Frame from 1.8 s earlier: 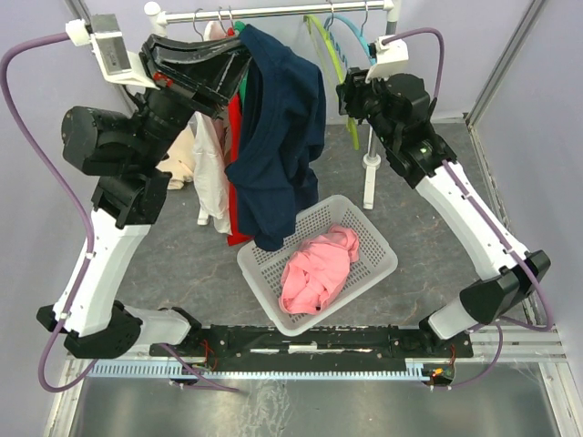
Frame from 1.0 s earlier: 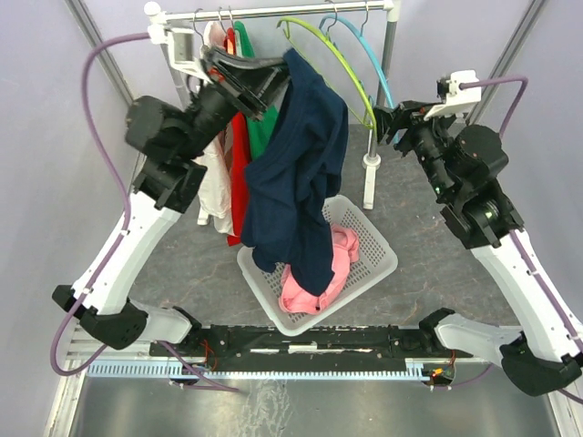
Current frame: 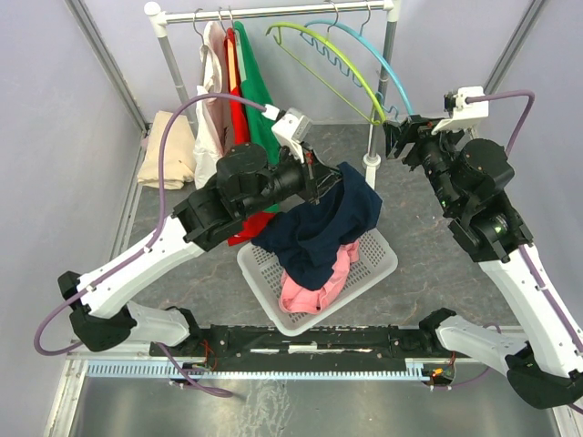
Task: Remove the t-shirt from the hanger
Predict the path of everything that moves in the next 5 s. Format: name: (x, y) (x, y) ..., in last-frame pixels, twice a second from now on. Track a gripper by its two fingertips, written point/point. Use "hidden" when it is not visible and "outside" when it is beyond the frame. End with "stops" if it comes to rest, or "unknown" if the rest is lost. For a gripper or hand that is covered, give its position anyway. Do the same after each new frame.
navy t-shirt: (319, 226) (321, 235) (331, 251) stops
green t-shirt: (261, 123) (261, 123) (261, 123) (261, 123) (261, 123) (261, 123) (261, 123) (261, 123) (270, 120) (277, 120) (287, 124)
mint green hanger: (242, 56) (242, 56) (242, 56) (242, 56) (242, 56) (242, 56) (242, 56) (242, 56) (248, 56) (258, 57) (270, 58)
robot's left gripper: (344, 171)/(344, 171) (316, 174)/(332, 181) (304, 162)/(326, 169) (286, 127)/(314, 133) (222, 110)/(256, 108) (203, 125)/(240, 122) (191, 134)/(227, 129) (183, 136)/(218, 130) (187, 136)/(223, 130) (193, 134)/(229, 129) (206, 128)/(242, 125)
robot's right gripper: (388, 122)/(418, 119) (384, 122)/(415, 119) (382, 123)/(412, 120) (377, 128)/(405, 123) (320, 111)/(343, 100) (261, 112)/(283, 99) (247, 107)/(268, 96) (244, 105)/(261, 97) (260, 93)/(264, 92) (269, 89)/(273, 88) (285, 81)/(289, 80)

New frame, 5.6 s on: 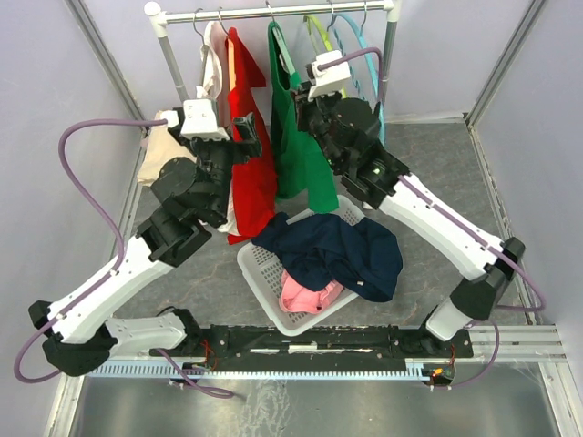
green t-shirt: (300, 129) (323, 150) (333, 164) (333, 165) (332, 166) (331, 167) (331, 168) (330, 169) stops
mint green hanger: (286, 60) (311, 77) (326, 96) (325, 99) (323, 100) (323, 101) (325, 103) (327, 105) (324, 107) stops
robot's left gripper: (214, 116)/(252, 113) (239, 79)/(276, 81) (274, 78)/(308, 86) (284, 78)/(317, 85) (292, 79)/(301, 80) (316, 81)/(316, 81) (326, 100)/(326, 100) (299, 85)/(320, 98) (315, 76)/(331, 87) (321, 79)/(322, 80) (321, 78)/(324, 80)
robot's right gripper: (295, 89)/(299, 88) (329, 116)/(332, 115) (350, 138)/(354, 136) (348, 140)/(352, 138) (347, 141)/(350, 140) (347, 141)/(350, 139) (346, 139)/(350, 138) (346, 142)/(349, 140) (341, 144)/(344, 143) stops

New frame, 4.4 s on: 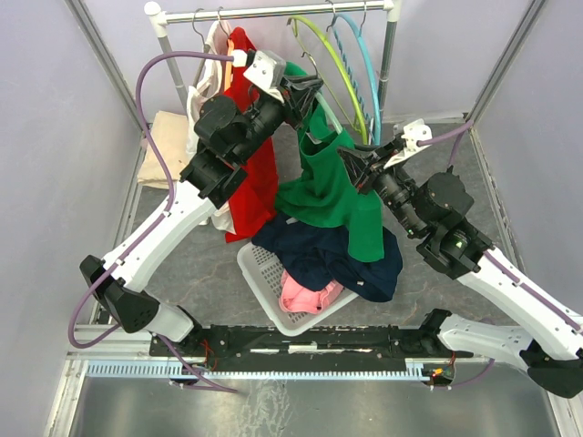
green t-shirt: (329, 173) (329, 173) (329, 176) (330, 175) (329, 174) (325, 162) (324, 153) (322, 154) (320, 152) stops
mint green hanger: (322, 108) (322, 108) (321, 112) (322, 111) (322, 109) (314, 96) (310, 83) (309, 88) (308, 91) (306, 91) (303, 94)
robot's left gripper: (321, 79)/(323, 80) (321, 78)/(323, 80) (325, 79)/(326, 79) (320, 76)/(331, 84) (326, 81)/(326, 81) (318, 61)/(318, 61) (308, 46)/(308, 46) (304, 51)/(304, 51) (305, 63)/(305, 63) (293, 49)/(293, 49) (289, 47)/(289, 47)
robot's right gripper: (340, 146)/(343, 144) (339, 146)/(343, 145) (338, 148)/(341, 147) (341, 148)/(344, 146) (342, 148)/(345, 146) (345, 140)/(369, 127) (359, 151)/(384, 139) (365, 164)/(371, 161) (372, 172)/(372, 172) (372, 179)/(378, 179) (386, 183)/(386, 183)

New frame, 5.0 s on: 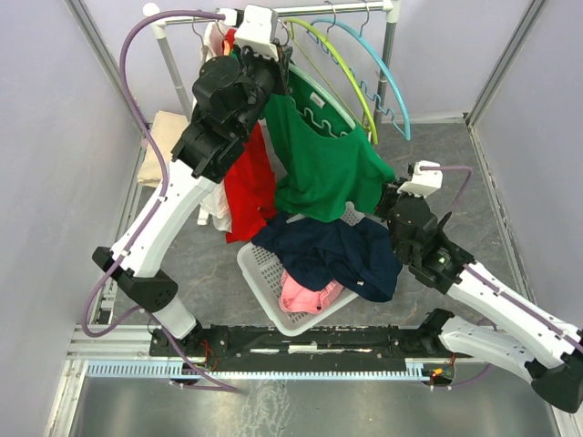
green t-shirt: (319, 149) (313, 148) (309, 153) (307, 154) (309, 154) (311, 155) (317, 157) (303, 157) (302, 170) (302, 176) (303, 176)
mint green hanger: (302, 94) (293, 97) (290, 103) (291, 103) (294, 102) (298, 104) (307, 102) (309, 113) (318, 146) (326, 162) (327, 162)
red t-shirt: (245, 144) (237, 144) (233, 143) (233, 143) (233, 143) (233, 143) (233, 143) (233, 141) (231, 138) stops
robot's left gripper: (288, 46)/(288, 46) (277, 45)/(277, 45) (276, 53)/(276, 53) (278, 53)/(278, 53) (280, 52)/(280, 52) (283, 57)/(283, 57) (289, 51)/(289, 51) (299, 64)/(299, 64) (313, 97)/(313, 97) (324, 115)/(324, 115) (323, 114)/(323, 114)
robot's right gripper: (386, 184)/(386, 184) (381, 188)/(381, 188) (372, 185)/(389, 184) (351, 196)/(371, 185) (351, 189)/(370, 178) (368, 168)/(368, 168) (389, 178)/(389, 178) (392, 169)/(407, 168) (379, 132)/(404, 124) (332, 152)/(353, 141) (332, 158)/(348, 150)

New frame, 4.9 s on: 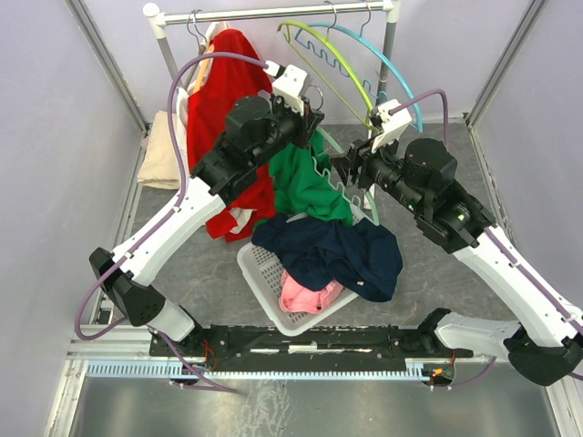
green t-shirt: (302, 176) (303, 176) (305, 175) (310, 169) (314, 162) (316, 158) (316, 158) (316, 158) (316, 158) (313, 154) (309, 148)
mint green hanger: (327, 162) (328, 163) (332, 163) (341, 160) (348, 155) (352, 153) (352, 153) (353, 154) (355, 154) (367, 150) (382, 149)
robot's left gripper: (323, 114)/(323, 114) (323, 114)/(323, 114) (325, 114)/(327, 115) (309, 108)/(329, 118) (313, 127)/(329, 137) (324, 132)/(324, 133) (312, 127)/(321, 132) (309, 121)/(323, 128) (320, 117)/(320, 117) (293, 84)/(293, 84) (293, 69)/(293, 69)
robot's right gripper: (332, 157)/(349, 148) (335, 156)/(345, 151) (339, 155)/(341, 154) (351, 154)/(353, 153) (358, 147)/(359, 147) (361, 147)/(363, 147) (360, 148)/(362, 148) (361, 149)/(363, 149) (360, 150)/(362, 150) (381, 153)/(383, 152) (405, 158)/(407, 157)

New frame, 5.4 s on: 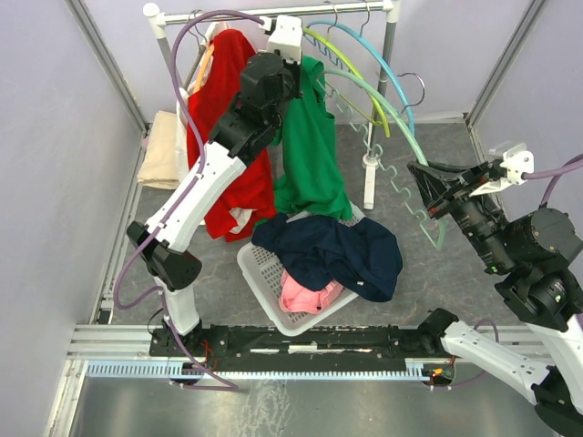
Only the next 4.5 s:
green t-shirt: (308, 147) (305, 159) (301, 166) (300, 168) (302, 168) (296, 152) (293, 142) (298, 155) (306, 166) (316, 169)
mint green hanger: (387, 150) (355, 132) (322, 100) (314, 77) (311, 72) (311, 73) (315, 76) (318, 75) stops
robot's left gripper: (291, 64)/(291, 64) (287, 102)/(287, 102) (277, 113)/(277, 113) (281, 118)/(281, 118) (287, 120)/(287, 120) (280, 91)/(280, 91) (272, 44)/(272, 44) (279, 17)/(279, 17) (324, 90)/(324, 90) (333, 93)/(333, 93)
robot's right gripper: (410, 159)/(412, 158) (378, 138)/(380, 137) (334, 99)/(336, 98) (320, 75)/(322, 74) (321, 69)/(322, 68) (318, 79)/(330, 76) (357, 80)/(386, 72) (388, 105)/(419, 99) (386, 126)/(415, 119) (377, 154)/(404, 148)

